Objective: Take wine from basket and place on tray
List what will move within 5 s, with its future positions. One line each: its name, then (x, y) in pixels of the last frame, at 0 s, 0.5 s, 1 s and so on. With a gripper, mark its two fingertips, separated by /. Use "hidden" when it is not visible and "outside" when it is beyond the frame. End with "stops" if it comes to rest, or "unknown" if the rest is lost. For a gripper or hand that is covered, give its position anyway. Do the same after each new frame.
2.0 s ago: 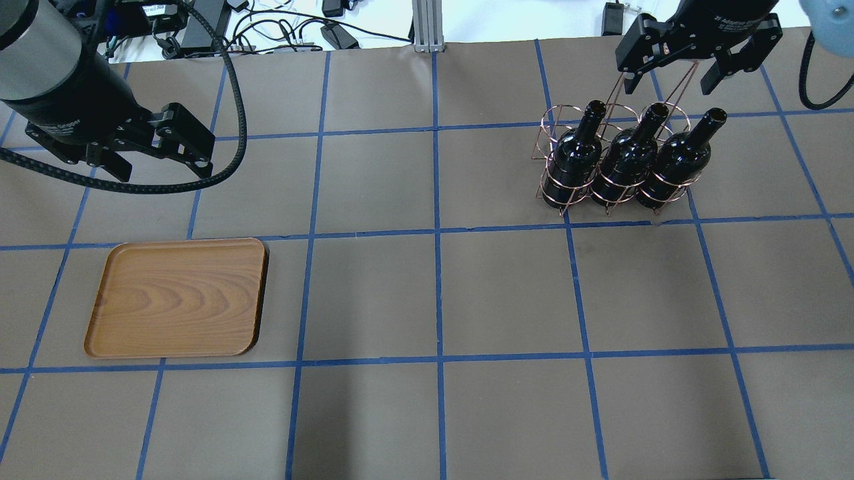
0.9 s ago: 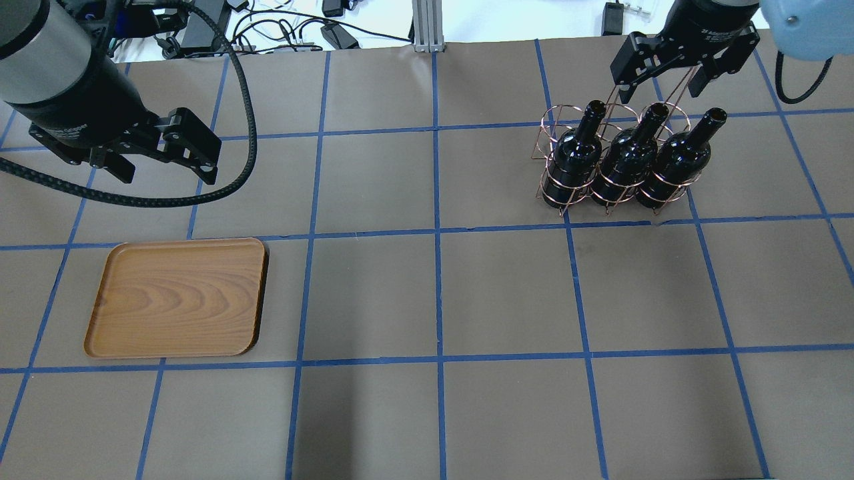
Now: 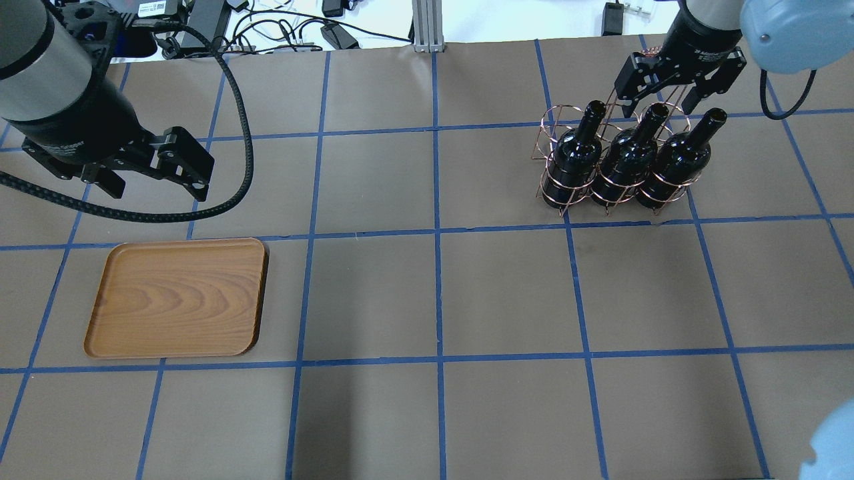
dark wine bottle: (628, 157) (628, 157) (628, 157) (628, 157) (628, 157) (628, 157) (635, 151) (656, 126) (646, 144) (559, 199) (472, 228)
robot's left gripper: (131, 190)/(207, 192) (138, 193)/(212, 195) (140, 196)/(214, 198) (140, 197)/(213, 199) (140, 197)/(213, 199) (141, 197)/(214, 199) (143, 201)/(216, 203) (146, 206)/(218, 208) (145, 206)/(218, 207) (145, 199)/(218, 200) (144, 197)/(217, 198)
robot's right gripper: (629, 110)/(685, 107) (629, 107)/(674, 105) (632, 112)/(667, 110) (633, 117)/(666, 115) (632, 127)/(663, 125) (634, 135)/(658, 133) (645, 128)/(666, 126) (673, 91)/(697, 89) (678, 96)/(705, 94) (554, 177)/(580, 176) (454, 209)/(478, 208)

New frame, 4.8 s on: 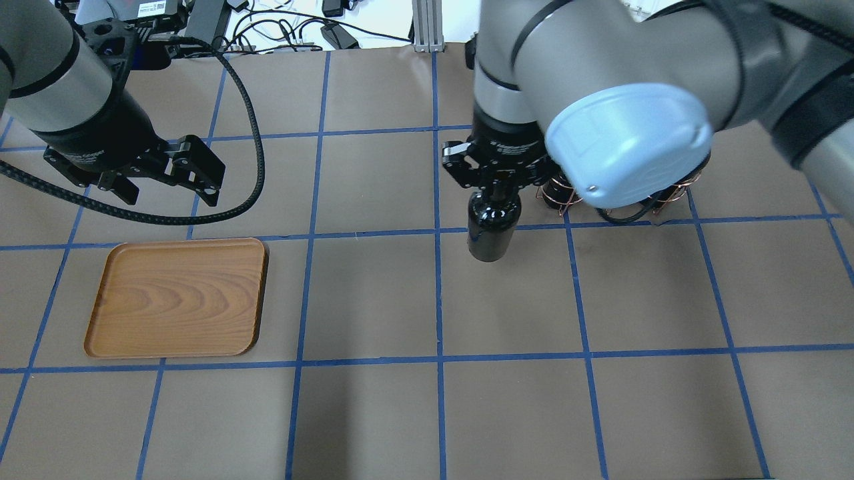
dark wine bottle: (492, 221) (434, 241) (392, 255) hidden hidden (394, 256) stops
robot's left gripper: (144, 197)/(217, 198) (144, 197)/(217, 198) (143, 197)/(216, 198) (143, 196)/(216, 199) (144, 197)/(216, 200) (144, 197)/(216, 200) (144, 198)/(216, 200) (149, 197)/(221, 199) (199, 178)/(273, 183) (306, 168)/(375, 173) (344, 193)/(405, 199)
robot's right gripper: (487, 197)/(511, 197) (409, 225)/(431, 224) (381, 246)/(402, 244) (375, 250)/(397, 248) (360, 225)/(421, 220) (453, 175)/(522, 172) (567, 126)/(639, 125) (593, 121)/(669, 121) stops

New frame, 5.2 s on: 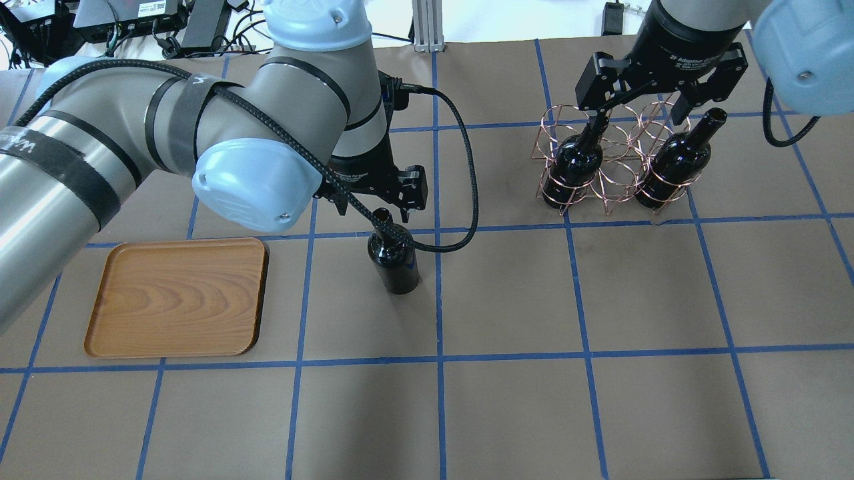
dark wine bottle: (394, 256) (394, 256) (392, 253) (390, 249) (387, 244) (355, 222) (273, 189) (159, 185) (96, 226) (111, 254) (130, 261)
robot's left gripper: (348, 208)/(404, 215) (352, 216)/(403, 221) (358, 218)/(400, 222) (363, 221)/(397, 224) (371, 220)/(392, 223) (348, 182)/(370, 186) (240, 136)/(264, 140) (105, 130)/(128, 134) (30, 180)/(51, 183) (55, 208)/(75, 209) (77, 219)/(96, 220)

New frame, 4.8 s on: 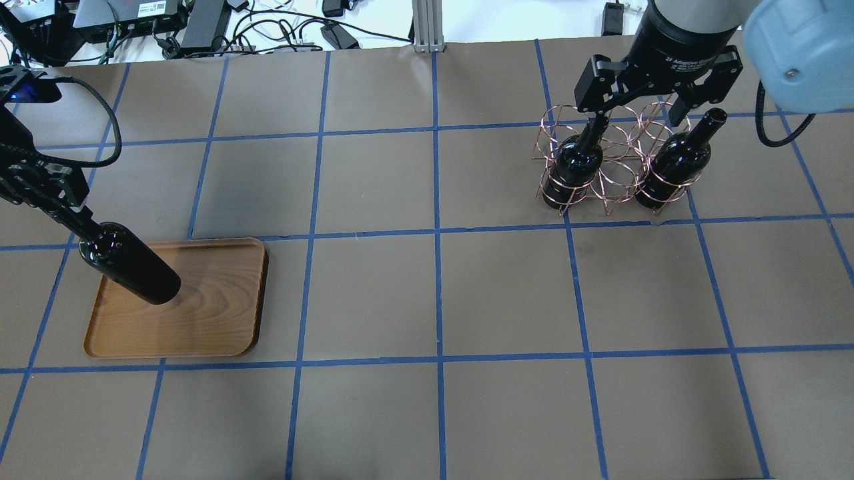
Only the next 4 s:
dark wine bottle: (127, 260) (135, 262) (143, 264) (142, 275) (141, 283) stops
robot's left gripper: (71, 216)/(91, 217) (84, 220)/(104, 220) (91, 221)/(110, 221) (97, 229)/(117, 229) (62, 226)/(110, 227) (22, 216)/(94, 208) (111, 172)/(187, 164) (214, 162)/(288, 157) (245, 166)/(318, 163)

